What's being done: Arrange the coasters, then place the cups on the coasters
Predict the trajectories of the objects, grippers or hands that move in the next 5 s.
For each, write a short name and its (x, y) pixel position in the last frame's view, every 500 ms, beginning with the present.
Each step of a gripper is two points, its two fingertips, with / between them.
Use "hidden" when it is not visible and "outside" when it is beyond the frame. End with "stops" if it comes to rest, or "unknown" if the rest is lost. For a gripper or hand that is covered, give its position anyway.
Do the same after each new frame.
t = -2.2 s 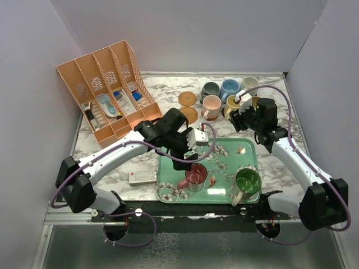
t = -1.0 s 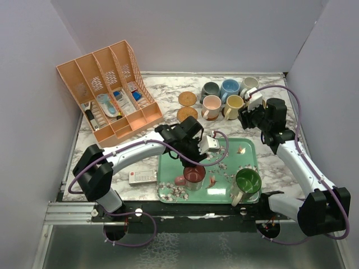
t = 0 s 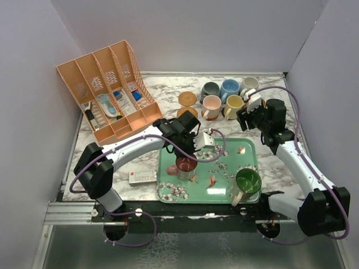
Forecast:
dark pink mug: (185, 168) (182, 166) (180, 157) (178, 132) (176, 112) (181, 107) (184, 107) stops
robot's left gripper: (187, 155)/(187, 157) (185, 154)/(185, 156) (184, 147)/(184, 149) (180, 122)/(181, 123) (175, 98)/(176, 99) (179, 97)/(180, 98) (182, 96)/(182, 97) (181, 99)/(181, 100) (181, 96)/(183, 99) (176, 89)/(185, 99) (170, 105)/(181, 114)
robot's right gripper: (238, 118)/(249, 110) (237, 118)/(250, 110) (237, 119)/(249, 110) (235, 120)/(249, 111) (235, 120)/(248, 111) (230, 123)/(241, 113) stops

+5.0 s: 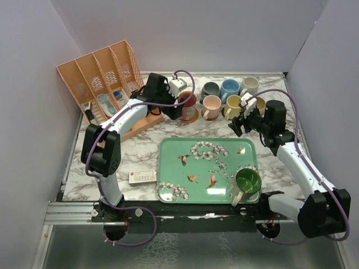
dark pink mug: (186, 106) (187, 106) (189, 106) (188, 106) (185, 102) (184, 104) (182, 108) (180, 112) (179, 114) (179, 112) (181, 95)
robot's left gripper: (171, 105)/(181, 115) (177, 110)/(184, 116) (180, 111)/(182, 113) (180, 108)/(183, 110) (179, 98)/(181, 100) (178, 103)/(180, 105) (172, 114)/(175, 116) (168, 119)/(174, 123) (169, 121)/(175, 125) (171, 121)/(174, 123) (172, 103)/(174, 104)

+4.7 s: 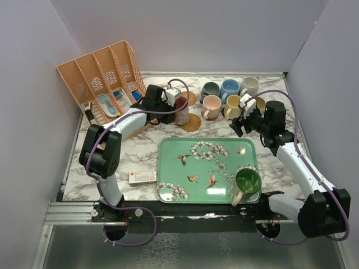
dark pink mug: (179, 111) (182, 84) (184, 86) (186, 88) (187, 90) stops
robot's left gripper: (172, 118)/(174, 119) (174, 92)/(177, 94) (178, 90)/(181, 92) (179, 91)/(181, 93) (179, 94)/(182, 96) (180, 94)/(182, 96) (180, 94)/(182, 96) (181, 96)/(183, 98) (181, 96)/(184, 99) (181, 92)/(186, 96) (173, 87)/(185, 95)

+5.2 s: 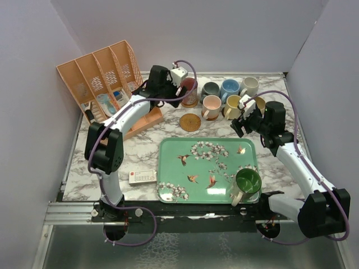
cream mug with green interior: (246, 186) (246, 186) (246, 186) (246, 186) (246, 186) (246, 186) (246, 186) (246, 186) (244, 182) (236, 171) (224, 158)
robot's left gripper: (170, 91)/(182, 100) (183, 114)/(193, 125) (188, 117)/(195, 125) (187, 115)/(194, 122) (187, 111)/(193, 117) (186, 110)/(195, 118) (184, 103)/(194, 115) (181, 105)/(191, 118) (180, 104)/(189, 117) (177, 103)/(187, 117) (173, 102)/(184, 118)
robot's right gripper: (231, 125)/(243, 113) (231, 125)/(243, 113) (231, 124)/(243, 112) (231, 124)/(243, 112) (232, 124)/(243, 112) (233, 127)/(244, 114) (245, 148)/(252, 132) (247, 171)/(250, 157) (244, 168)/(245, 164) (240, 158)/(241, 157) (226, 144)/(227, 143)

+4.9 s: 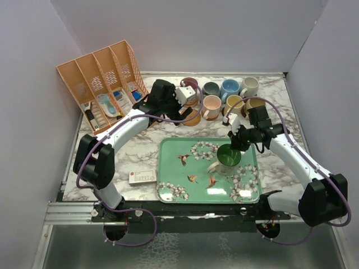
cream mug with green interior: (227, 160) (216, 151) (212, 148) (211, 148) (211, 148) (211, 148) (211, 148) (210, 147) (207, 145) (194, 127) (187, 113)
robot's left gripper: (174, 102)/(186, 117) (170, 112)/(182, 126) (181, 128)/(188, 144) (192, 140)/(196, 158) (197, 147)/(200, 159) (197, 148)/(200, 158) (198, 149)/(200, 155) (198, 151)/(199, 153) (196, 148)/(197, 150) (184, 132)/(185, 135) (175, 117)/(177, 119)
robot's right gripper: (231, 147)/(231, 146) (219, 137)/(220, 136) (215, 134)/(219, 131) (233, 122)/(239, 118) (239, 121)/(245, 117) (239, 123)/(245, 119) stops

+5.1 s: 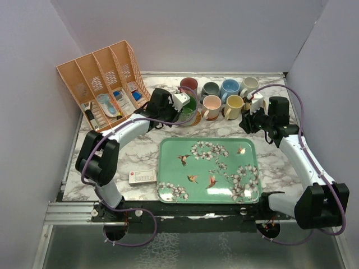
robot's left gripper: (175, 117)/(177, 119) (178, 116)/(180, 118) (180, 115)/(182, 117) (181, 115)/(183, 117) (181, 115)/(184, 117) (181, 117)/(183, 118) (181, 115)/(184, 118) (179, 107)/(188, 114) (175, 97)/(188, 110) (174, 102)/(186, 115) (174, 103)/(185, 116)
robot's right gripper: (240, 124)/(246, 120) (240, 125)/(246, 121) (240, 125)/(246, 121) (240, 125)/(246, 121) (241, 125)/(246, 121) (241, 125)/(247, 121) (243, 124)/(250, 120) (254, 108)/(266, 103) (256, 104)/(268, 99) (259, 114)/(269, 110) (255, 117)/(264, 114)

